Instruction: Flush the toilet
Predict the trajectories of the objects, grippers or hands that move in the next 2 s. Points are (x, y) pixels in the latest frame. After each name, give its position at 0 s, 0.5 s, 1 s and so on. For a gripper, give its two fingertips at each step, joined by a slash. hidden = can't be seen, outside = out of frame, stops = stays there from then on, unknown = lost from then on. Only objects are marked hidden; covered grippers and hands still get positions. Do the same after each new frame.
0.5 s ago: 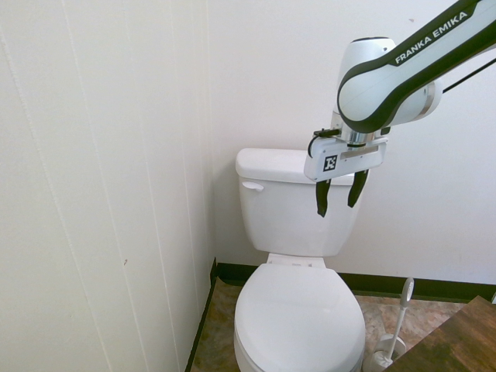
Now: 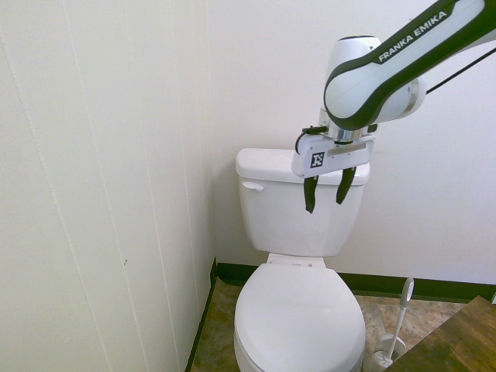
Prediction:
robot gripper with black fingers: (310, 212)/(339, 203) (277, 197)/(304, 191) (245, 181)/(268, 178) (247, 184)/(258, 183) (249, 185)/(250, 185)

